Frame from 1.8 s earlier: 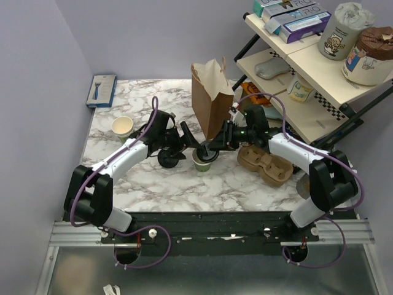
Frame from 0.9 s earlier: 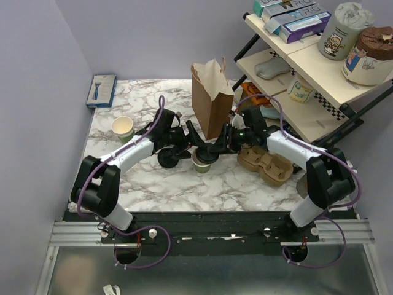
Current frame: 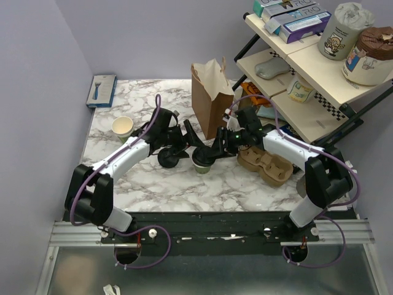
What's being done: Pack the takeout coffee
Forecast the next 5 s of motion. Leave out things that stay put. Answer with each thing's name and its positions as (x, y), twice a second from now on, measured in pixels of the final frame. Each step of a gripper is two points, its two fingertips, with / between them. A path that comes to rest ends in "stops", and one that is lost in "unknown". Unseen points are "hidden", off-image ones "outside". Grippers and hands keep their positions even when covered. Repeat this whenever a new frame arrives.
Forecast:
black cup lid: (203, 156) (201, 158) (201, 157) (201, 157) (201, 157) (201, 157) (201, 157) (200, 158) (199, 157) (197, 155) (195, 151)
green paper cup: (202, 162) (200, 163) (201, 163) (201, 163) (201, 163) (201, 163) (201, 163) (200, 163) (199, 163) (197, 159) (195, 156)
robot's left gripper: (190, 155)/(204, 146) (189, 161)/(203, 152) (193, 161)/(200, 156) (192, 163)/(200, 157) (193, 163)/(200, 158) (191, 164)/(200, 157) (187, 161)/(202, 153) (189, 159)/(202, 151) (190, 161)/(199, 155) (188, 162)/(196, 155) (185, 163)/(199, 154)
robot's right gripper: (207, 155)/(215, 157) (205, 158)/(212, 159) (203, 156)/(211, 158) (205, 158)/(211, 159) (206, 157)/(211, 158) (205, 155)/(211, 154) (205, 151)/(218, 150) (205, 158)/(214, 160) (205, 158)/(208, 158) (204, 153)/(206, 152) (202, 149)/(213, 147)

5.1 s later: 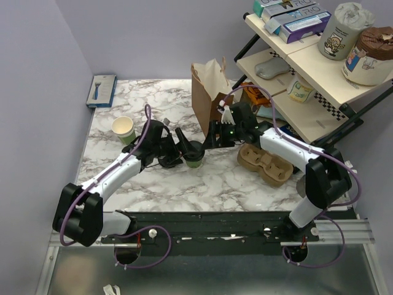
robot's left gripper: (183, 160)/(197, 151) (178, 156)/(191, 146) (183, 156)/(193, 148) (186, 154)/(193, 148) (187, 154)/(193, 148) (186, 153)/(192, 147) (185, 156)/(196, 146) (181, 150)/(195, 141) (183, 149)/(192, 142) (186, 148)/(192, 143) (187, 150)/(192, 145)
robot's right gripper: (202, 147)/(214, 147) (199, 144)/(209, 146) (198, 152)/(202, 153) (200, 150)/(203, 151) (201, 150)/(204, 150) (200, 148)/(203, 148) (197, 142)/(208, 143) (200, 141)/(212, 142) (199, 150)/(208, 151) stops

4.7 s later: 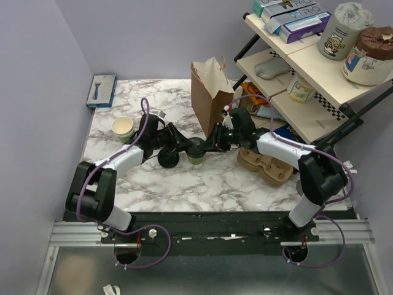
black cup lid: (196, 147) (197, 146) (201, 145) (206, 144) (206, 144) (207, 143) stops
green paper cup: (196, 152) (197, 152) (200, 151) (206, 149) (206, 149) (207, 149) stops
robot's left gripper: (186, 148)/(192, 143) (188, 150)/(192, 145) (193, 147)/(198, 143) (188, 151)/(201, 142) (191, 147)/(203, 139) (201, 148)/(204, 145) (201, 148)/(204, 144) (200, 149)/(202, 145) (202, 148)/(203, 145) (199, 148)/(206, 142) (191, 150)/(205, 142)
robot's right gripper: (202, 148)/(207, 150) (203, 147)/(207, 148) (204, 144)/(212, 145) (202, 139)/(218, 139) (208, 145)/(224, 146) (209, 144)/(219, 147) (211, 143)/(219, 146) (210, 143)/(217, 146) (211, 142)/(218, 145) (209, 140)/(219, 144) (210, 137)/(223, 140)

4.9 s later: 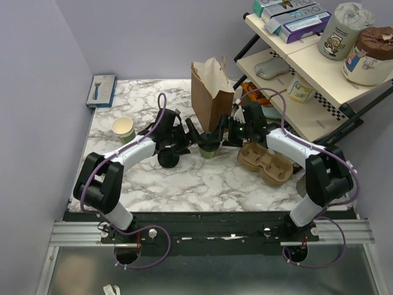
black cup lid: (209, 141) (212, 142) (214, 142) (227, 140) (233, 137) stops
green paper cup: (208, 147) (211, 147) (213, 147) (226, 146) (232, 143) stops
cardboard cup carrier: (265, 163) (265, 163) (265, 163) (265, 163) (265, 163) (265, 163) (265, 163) (265, 162) (268, 161) (258, 166) (252, 170)
cardboard cup carrier stack: (265, 165) (265, 165) (265, 165) (265, 165) (265, 165) (265, 165) (265, 165) (265, 165) (267, 163) (258, 168) (251, 172)
robot's left gripper: (191, 151)/(205, 142) (197, 146)/(205, 141) (202, 143)/(206, 141) (218, 142)/(222, 140) (219, 141)/(232, 134) (205, 147)/(220, 140) (191, 154)/(207, 147) (191, 154)/(208, 148) (192, 155)/(208, 149) (212, 159)/(228, 156) (226, 168)/(241, 166)
robot's right gripper: (209, 140)/(222, 144) (217, 132)/(231, 134) (220, 135)/(235, 137) (228, 131)/(244, 133) (241, 131)/(259, 134) (252, 150)/(272, 156) (257, 158)/(273, 164) (262, 160)/(270, 164) (264, 160)/(273, 163) (254, 168)/(263, 169) (248, 172)/(256, 171)

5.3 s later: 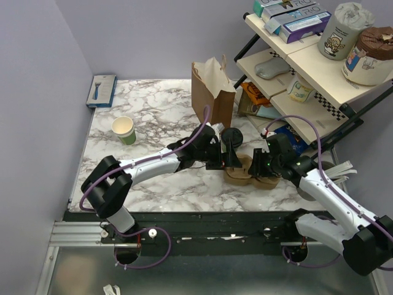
brown paper bag: (213, 97) (213, 97) (213, 97) (213, 97) (213, 97) (213, 97) (213, 97) (213, 97) (213, 97) (213, 97) (201, 102)
cardboard cup carrier: (252, 170) (259, 160) (240, 161) (208, 168) (191, 180) (191, 183) stops
robot's left gripper: (226, 168)/(242, 166) (228, 167)/(243, 165) (210, 150)/(226, 147) (145, 143)/(164, 133) (132, 148)/(152, 138) (136, 153)/(155, 144) (137, 151)/(156, 141) (141, 145)/(160, 137) (142, 143)/(162, 136) (145, 134)/(164, 127) (148, 116)/(167, 109)
robot's right gripper: (249, 171)/(256, 171) (253, 163)/(260, 162) (253, 155)/(261, 154) (204, 171)/(210, 165) (192, 184)/(196, 178) (189, 187)/(197, 177) (190, 151)/(209, 142) (215, 87)/(237, 89) (219, 77)/(238, 74) (224, 83)/(234, 81) (214, 92)/(214, 92)

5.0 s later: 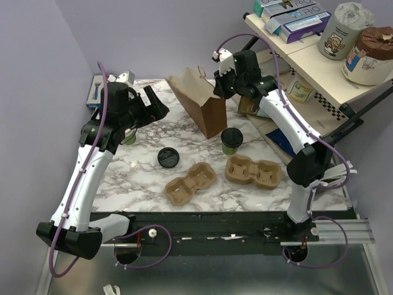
black cup lid: (168, 158) (166, 160) (166, 160) (165, 160) (158, 159) (127, 161) (120, 163) stops
brown paper bag: (201, 102) (183, 125) (187, 119) (187, 122) (188, 123) (189, 122) (190, 122) (191, 125) (193, 124) (196, 123) (192, 123)
robot's left gripper: (148, 116)/(167, 109) (139, 138)/(158, 130) (144, 171)/(159, 161) (153, 170)/(160, 165) (152, 165)/(152, 165) (121, 168)/(121, 168) (109, 180)/(115, 167) (106, 140)/(119, 123) (164, 114)/(181, 103) (164, 119)/(185, 110) (171, 116)/(171, 116)
robot's right gripper: (214, 92)/(214, 92) (200, 110)/(200, 110) (204, 107)/(204, 107) (207, 110)/(207, 110) (207, 110)/(207, 110) (209, 110)/(209, 110) (209, 111)/(209, 111) (207, 115)/(207, 115) (206, 115)/(206, 115) (212, 114)/(212, 114) (210, 114)/(211, 113)

